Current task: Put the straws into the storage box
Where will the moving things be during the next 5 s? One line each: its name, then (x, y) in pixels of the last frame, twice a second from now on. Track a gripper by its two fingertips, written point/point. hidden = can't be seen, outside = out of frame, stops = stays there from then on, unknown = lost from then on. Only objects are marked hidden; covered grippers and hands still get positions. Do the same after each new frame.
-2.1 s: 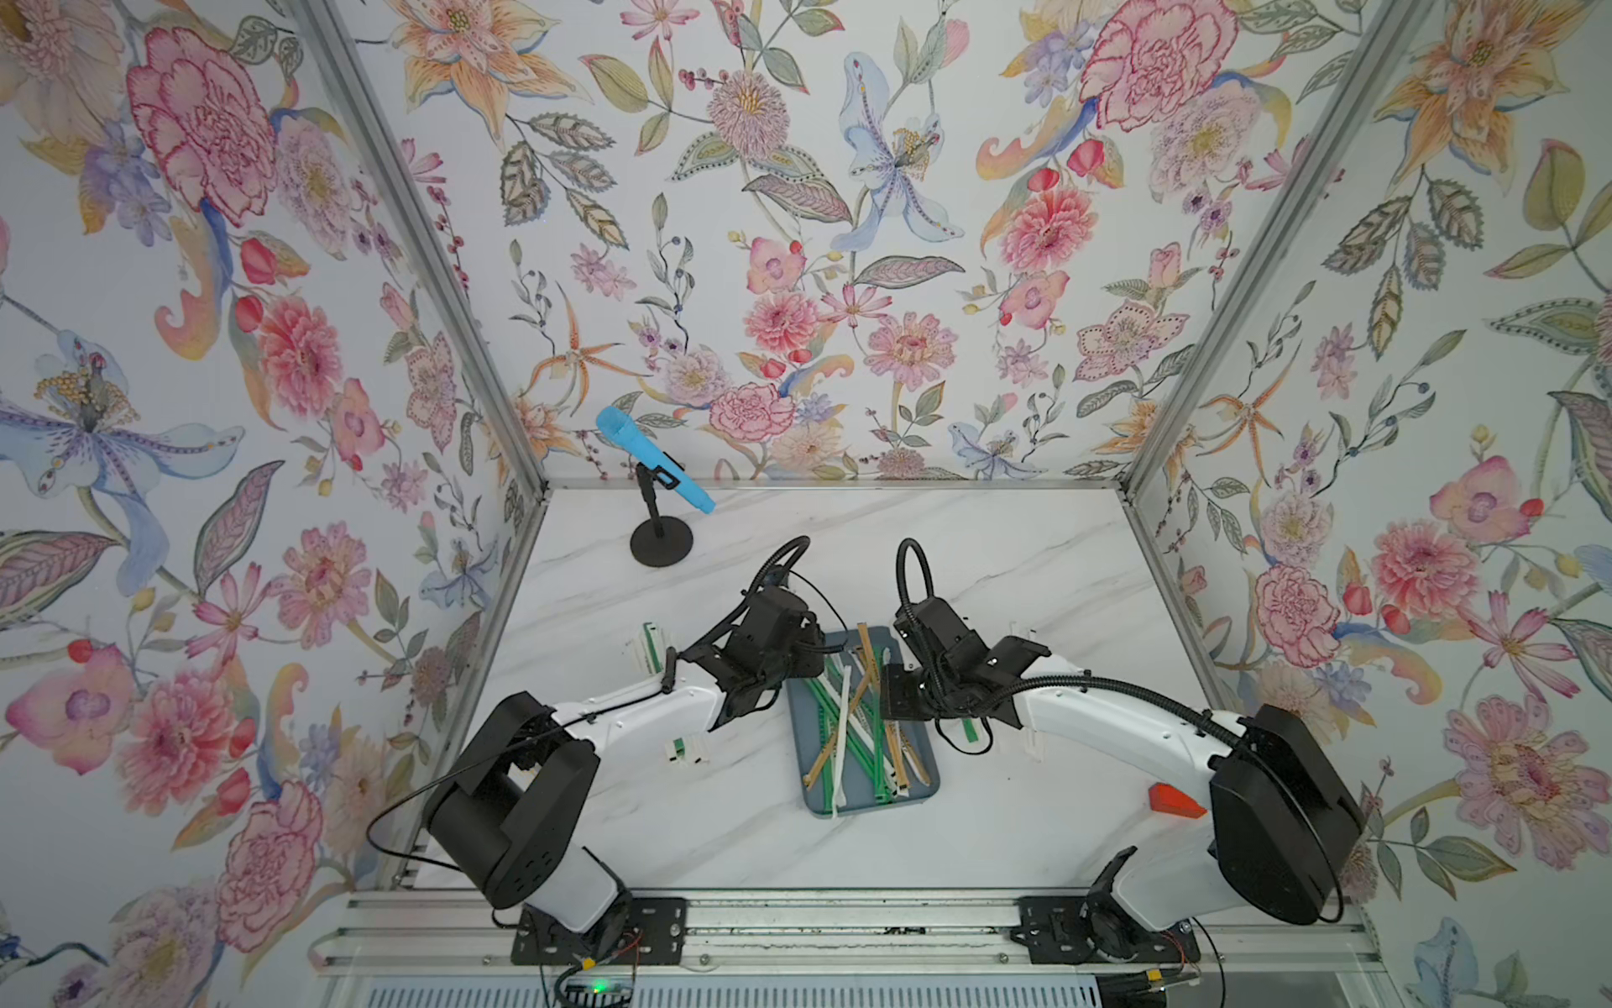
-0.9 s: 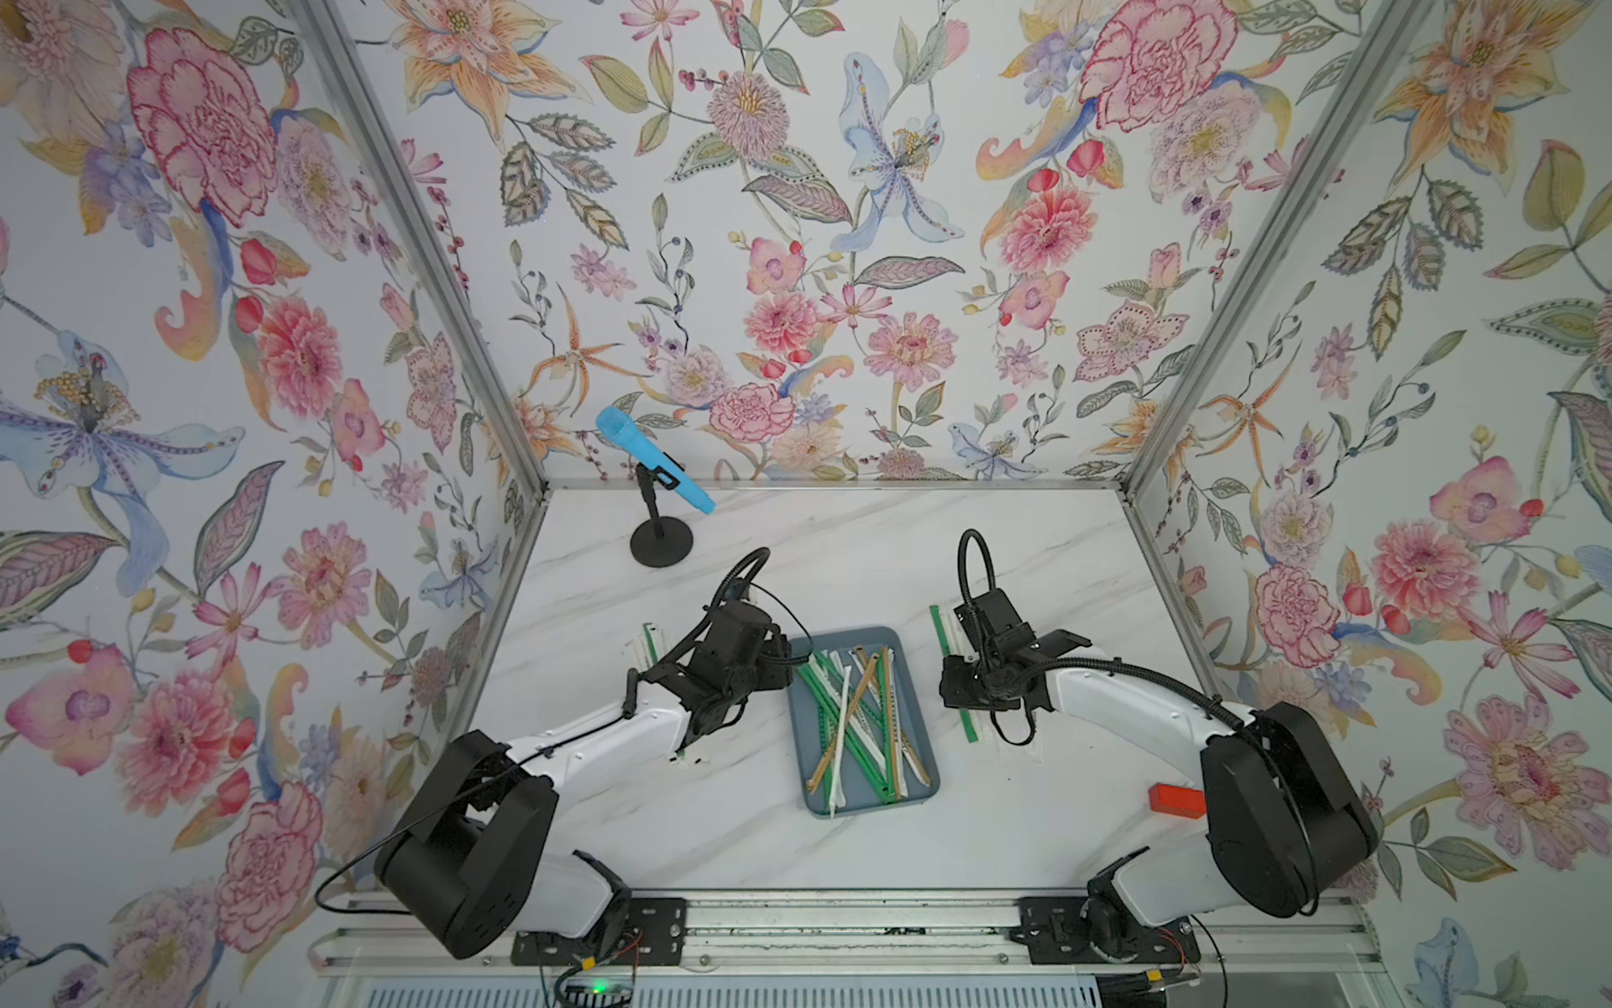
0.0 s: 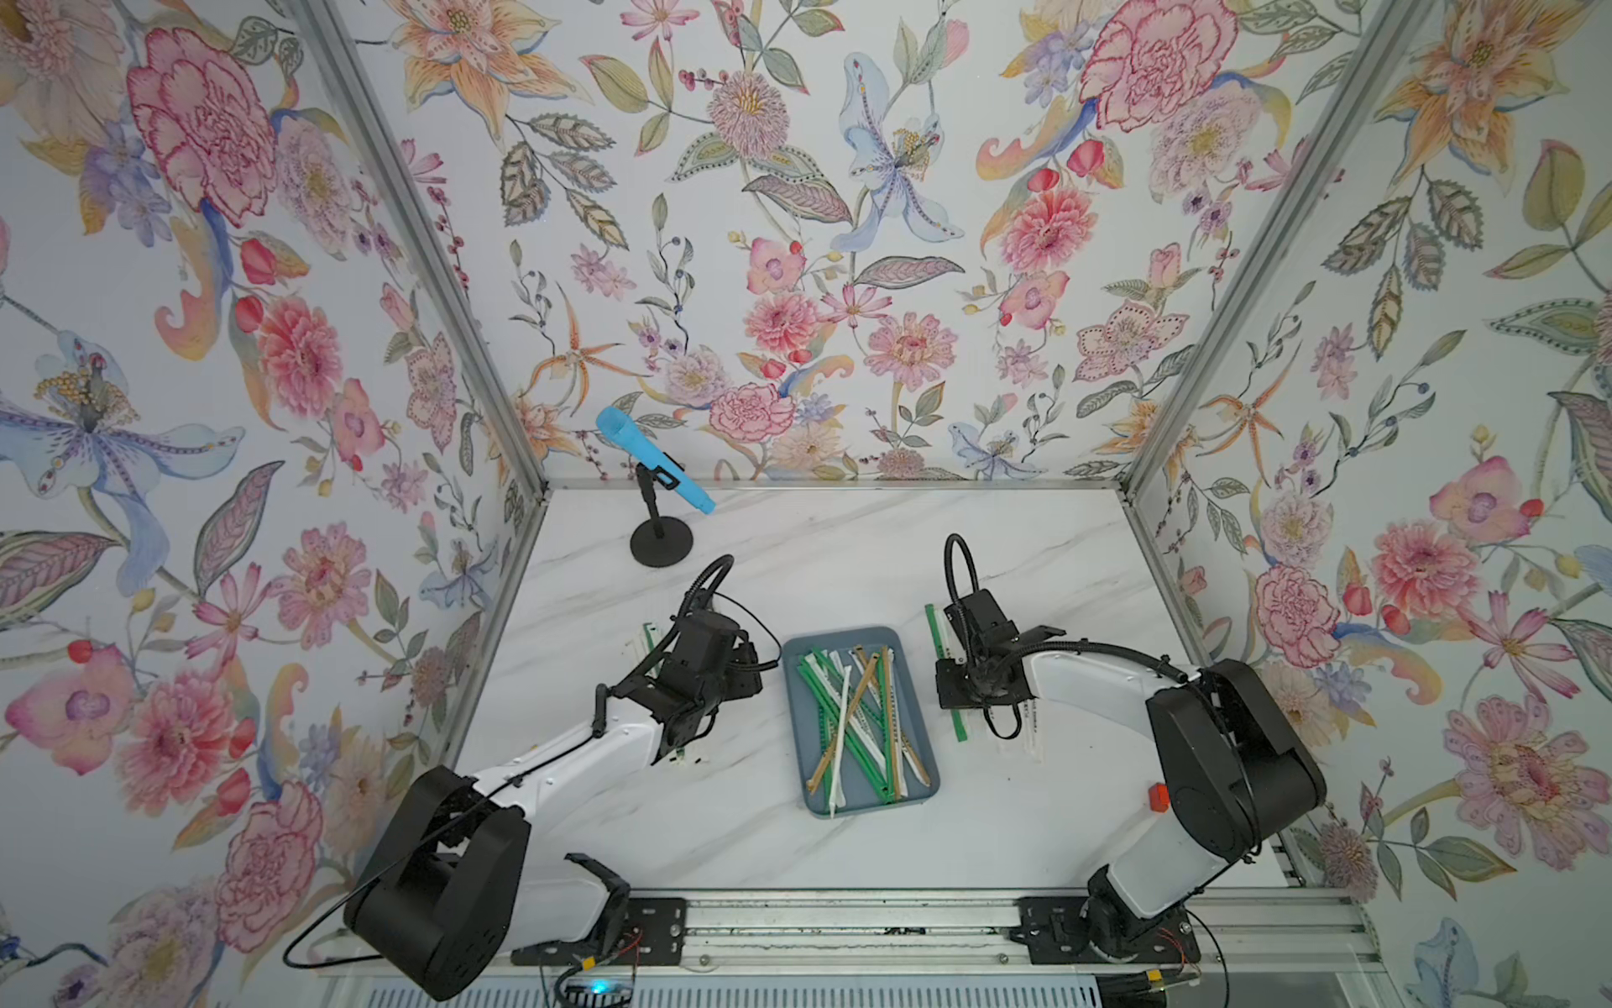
green wrapped straw: (944, 673) (916, 664) (878, 687) (848, 726) stops
white wrapped straw: (690, 698) (690, 698) (690, 698) (690, 698) (690, 698) (690, 698) (690, 698) (728, 698) (806, 718) (835, 726) (831, 726)
left gripper: (748, 685)/(761, 680) (725, 684)/(739, 679) (703, 686)/(719, 681) (690, 690)/(707, 685) (687, 689)/(704, 685) (683, 696)/(697, 693) (688, 696)/(695, 693) (730, 686)/(738, 683) (806, 700)/(814, 697) (838, 706)/(847, 702) (841, 706)/(856, 701)
right gripper: (939, 690)/(950, 685) (920, 690)/(926, 684) (883, 712)/(889, 705) (850, 741)/(858, 733) (847, 738)/(857, 727) (854, 726)/(866, 711) (879, 713)/(889, 698) (918, 701)/(928, 687) (984, 685)/(994, 671) (1014, 688)/(1025, 676) (1000, 696)/(1012, 683)

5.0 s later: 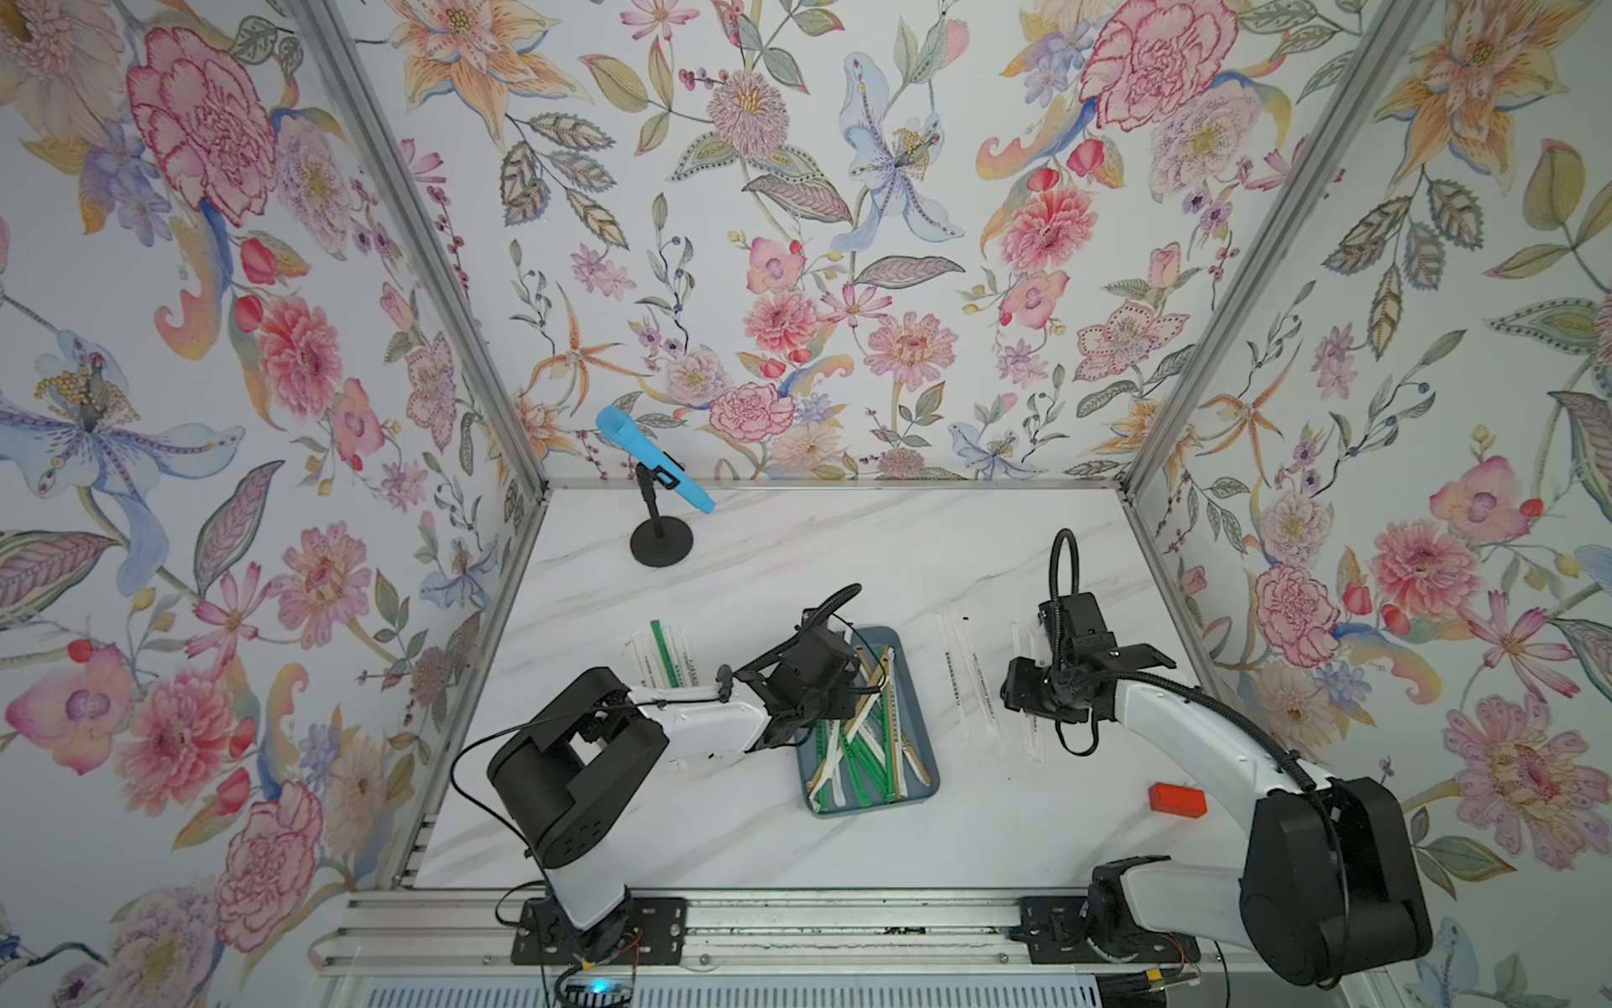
clear wrapped straw: (980, 680) (980, 680) (980, 680) (986, 674) (946, 651) (878, 688) (871, 709) stops
left gripper: (841, 706)/(856, 701) (839, 698)/(854, 693) (836, 698)/(851, 693) (836, 709)/(849, 704) (833, 718)/(846, 713) (831, 718)/(843, 713) (828, 726)/(841, 721) (821, 716)/(836, 711) (814, 707)/(829, 702) stops
right gripper: (1000, 696)/(1012, 683) (987, 693)/(998, 683) (982, 693)/(990, 688) (987, 687)/(992, 682) (947, 678)/(952, 670) (882, 713)/(887, 705) (867, 733)/(876, 722) (848, 740)/(861, 727) (846, 737)/(859, 722) (867, 723)/(879, 707) (903, 708)/(915, 694)

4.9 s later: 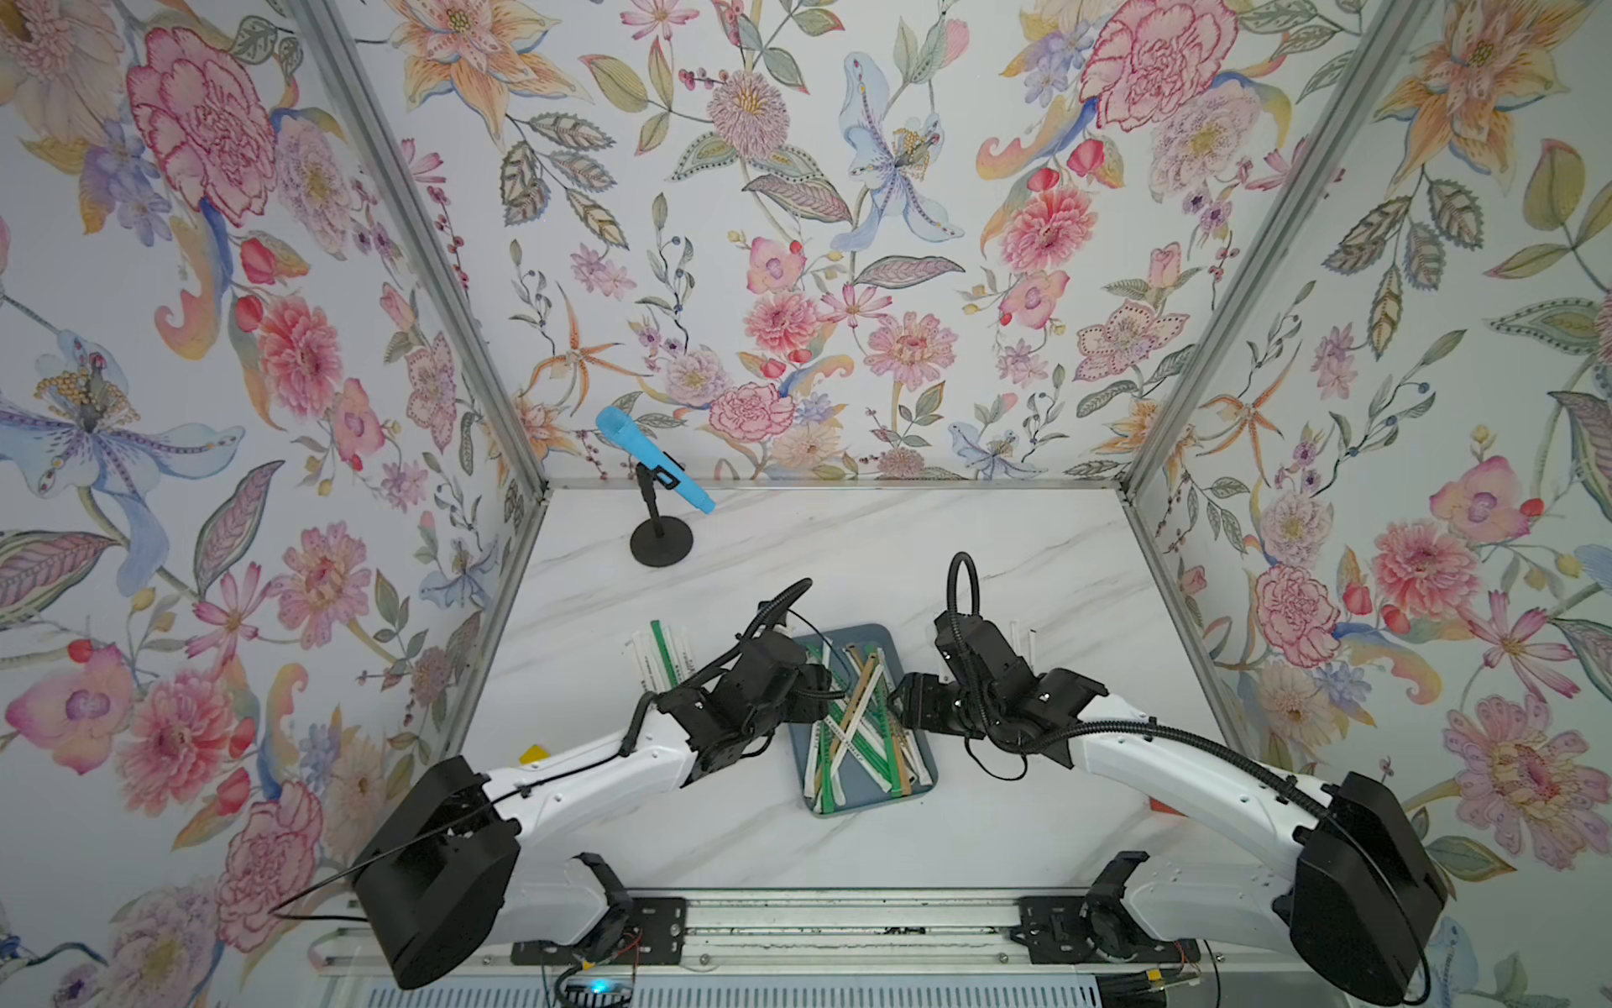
white printed straw: (955, 685) (955, 685) (955, 685) (955, 685) (955, 685) (955, 685) (955, 685) (955, 685) (955, 685) (953, 685) (926, 667)
white wrapped straw: (972, 688) (972, 688) (972, 688) (970, 688) (942, 685) (892, 705) (879, 716) stops
left gripper: (814, 706)/(829, 701) (781, 706)/(796, 701) (773, 708)/(786, 703) (771, 708)/(783, 703) (756, 708)/(768, 703) (741, 716)/(756, 711) stops
right gripper: (889, 708)/(902, 693) (958, 708)/(970, 698) (972, 711)/(982, 701) (967, 698)/(975, 693) (939, 708)/(947, 701) (892, 732)/(899, 725) (877, 739)/(887, 729) (901, 713)/(914, 701) (937, 713)/(950, 705) (944, 711)/(953, 706) (930, 713)/(936, 706)

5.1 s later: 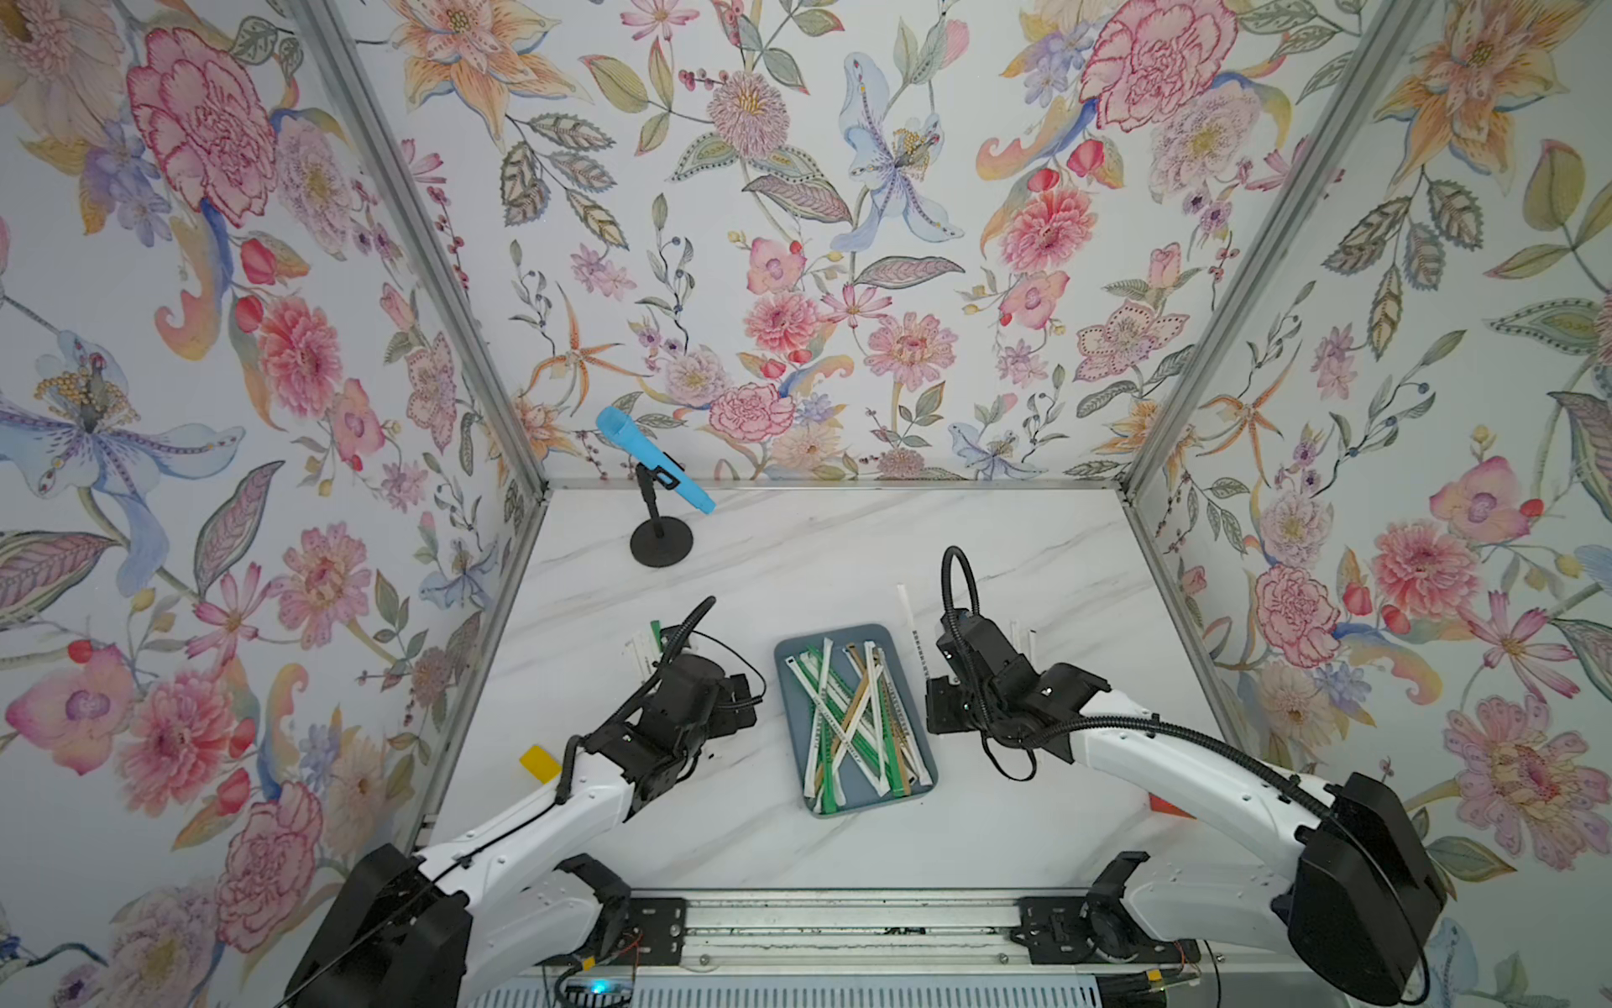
white printed straw: (919, 663) (889, 713) stops
left gripper: (741, 716)/(756, 711) (738, 716)/(753, 711) (723, 709)/(738, 704) (708, 703)/(723, 698) (696, 712)/(712, 707) (685, 721)/(700, 716) (685, 723)/(700, 718) (683, 718)/(698, 713) (728, 724)/(743, 719) (748, 718)/(764, 713) (759, 704)/(772, 699)
right gripper: (927, 713)/(932, 706) (894, 746)/(902, 738) (893, 743)/(903, 733) (892, 741)/(904, 728) (895, 740)/(908, 727) (899, 738)/(912, 726) (907, 733)/(919, 721) (907, 736)/(919, 723) (895, 738)/(907, 723) (890, 736)/(902, 721) (897, 726)/(910, 711)

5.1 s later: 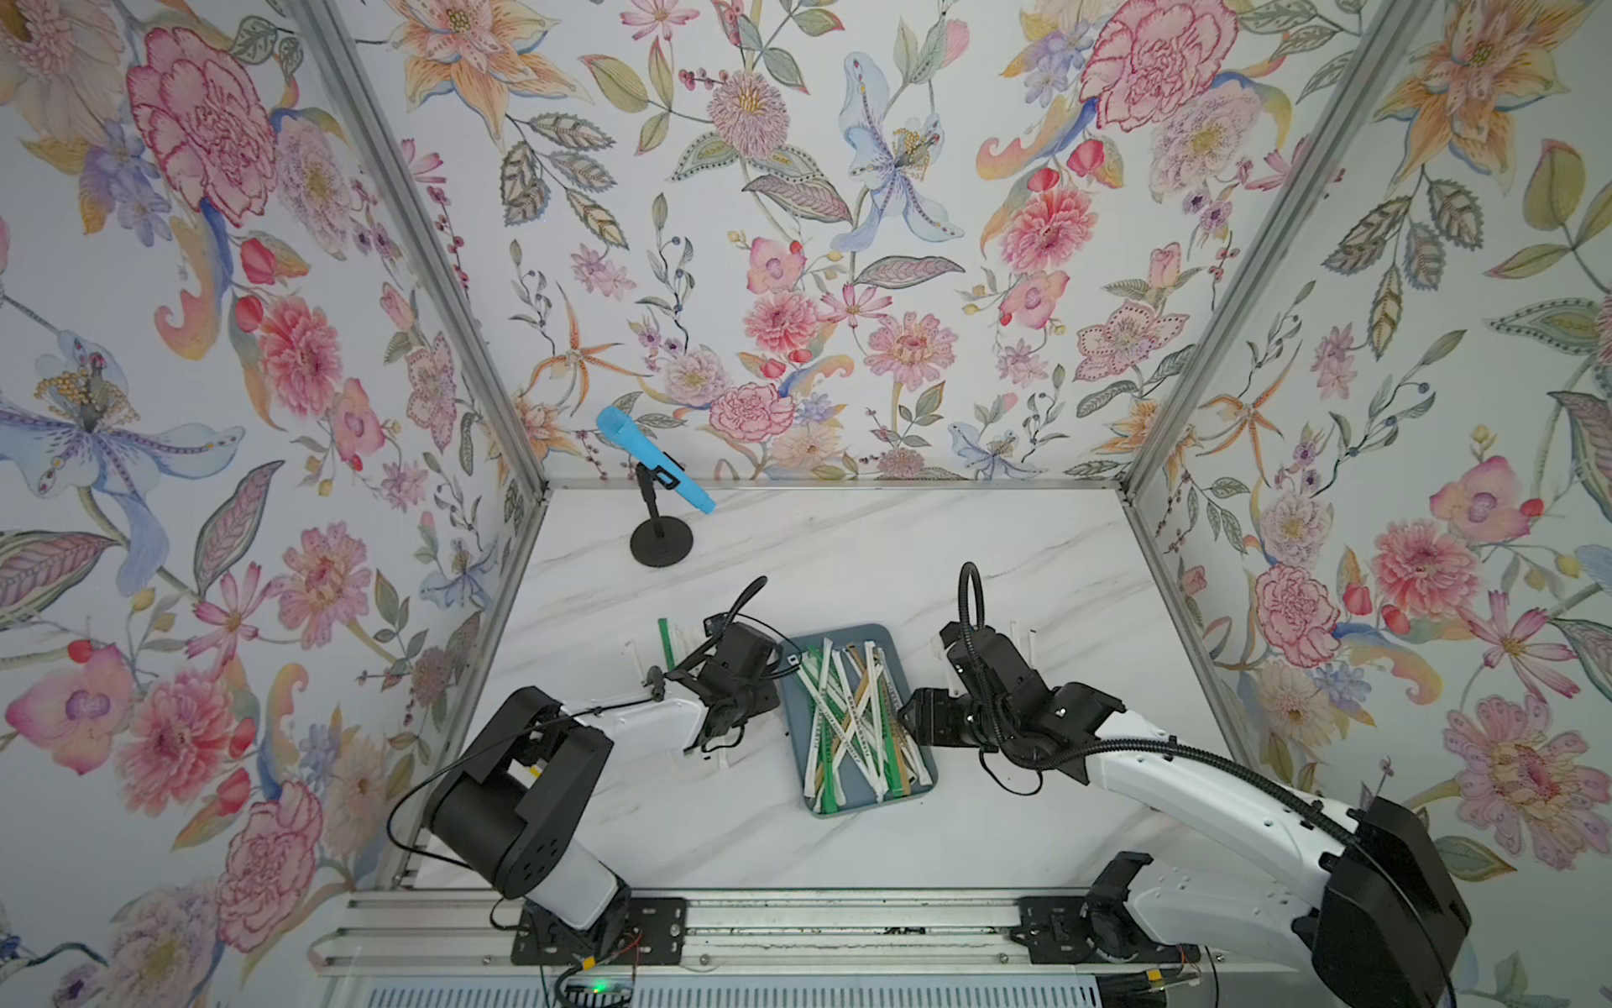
white wrapped straw: (715, 701) (720, 701) (796, 699) (846, 707) stops
white wrapped straw: (1023, 690) (1023, 690) (1023, 690) (1023, 690) (1023, 690) (1023, 690) (1023, 690) (1023, 690) (1003, 650) (930, 684) (871, 712)
left gripper: (761, 701)/(773, 696) (768, 690)/(778, 685) (811, 689)/(819, 684) (851, 704)/(860, 699) (851, 718)/(864, 713) (850, 715)/(864, 710) (849, 713)/(864, 708) (791, 701)/(806, 696) (723, 693)/(738, 688) (716, 699)/(732, 694) (712, 704)/(730, 698)
right gripper: (899, 723)/(912, 708) (944, 698)/(950, 680) (1001, 697)/(1011, 683) (1031, 701)/(1044, 688) (1040, 698)/(1052, 685) (1036, 695)/(1049, 684) (1033, 693)/(1045, 683) (1028, 685)/(1035, 680) (995, 658)/(1003, 653) (924, 687)/(932, 681) (866, 709)/(877, 701)

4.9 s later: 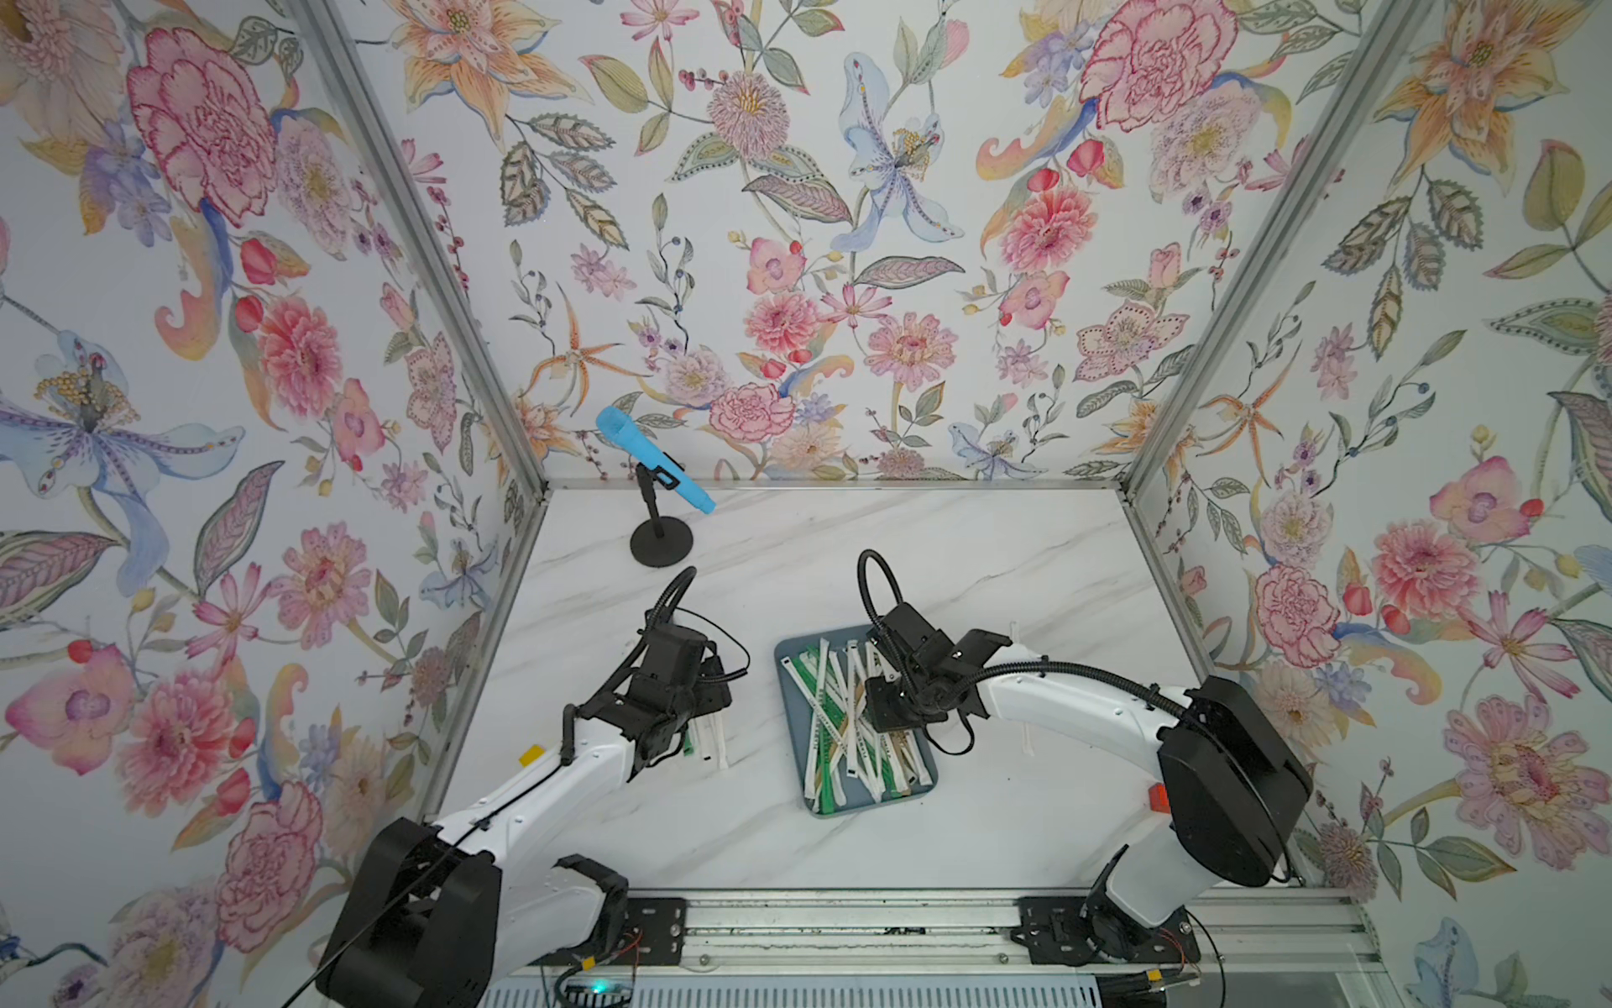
white wrapped straw: (713, 703) (713, 703) (713, 703) (713, 703) (714, 703) (743, 697) (775, 693) (799, 706) (823, 720) (835, 726) (836, 726)
left gripper: (710, 703)/(728, 698) (721, 705)/(738, 700) (726, 707)/(743, 702) (727, 701)/(745, 696) (725, 701)/(738, 697) (747, 694)/(757, 692) (773, 691)/(783, 688) (798, 704)/(808, 700) (822, 717)/(832, 712) (834, 721)/(848, 716) (834, 716)/(851, 711)
right gripper: (866, 711)/(876, 703) (866, 704)/(879, 690) (882, 690)/(895, 675) (896, 690)/(908, 675) (904, 687)/(917, 672) (937, 680)/(950, 665) (971, 676)/(984, 662) (991, 682)/(1002, 670) (1011, 688)/(1021, 679) (1022, 685)/(1031, 680) (1025, 678)/(1033, 673)

